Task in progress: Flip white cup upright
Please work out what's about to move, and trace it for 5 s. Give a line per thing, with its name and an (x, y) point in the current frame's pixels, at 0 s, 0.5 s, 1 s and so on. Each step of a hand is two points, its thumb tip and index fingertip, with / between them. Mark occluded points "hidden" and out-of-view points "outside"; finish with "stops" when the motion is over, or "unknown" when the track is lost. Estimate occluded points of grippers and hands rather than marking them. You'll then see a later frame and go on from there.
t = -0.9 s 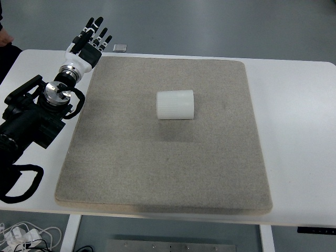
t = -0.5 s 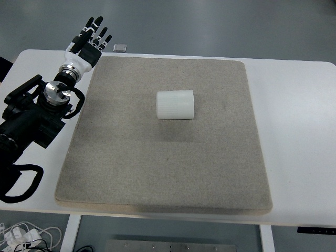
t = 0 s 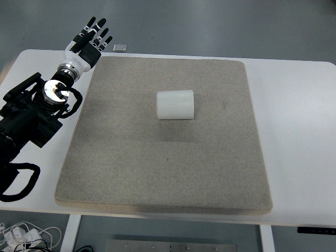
white cup: (175, 105) (175, 105) (175, 105) (175, 105) (175, 105) (175, 105) (174, 105) (178, 88) (183, 65) (172, 60) (155, 71)
black and white robot hand: (104, 19)/(94, 17) (136, 21)/(126, 1) (147, 75)/(157, 43) (157, 107)/(179, 71) (166, 111)/(190, 79) (176, 119)/(200, 89) (176, 121)/(198, 96) (184, 102)/(200, 75) (188, 75)/(200, 44) (175, 67)/(181, 32) (157, 78)/(159, 43)

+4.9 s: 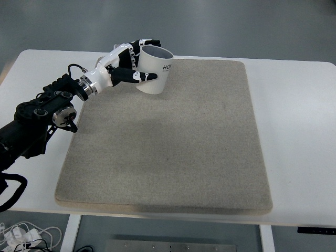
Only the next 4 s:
white cup: (154, 69) (156, 76) (158, 82) (160, 88) (156, 92) (154, 95) stops
black and white robot hand: (156, 77)/(159, 41) (159, 83)/(161, 48) (161, 90)/(162, 54) (164, 96)/(164, 61) (161, 83)/(160, 44) (154, 60)/(148, 23) (129, 17)/(113, 0) (104, 10)/(83, 0) (101, 22)/(91, 20)

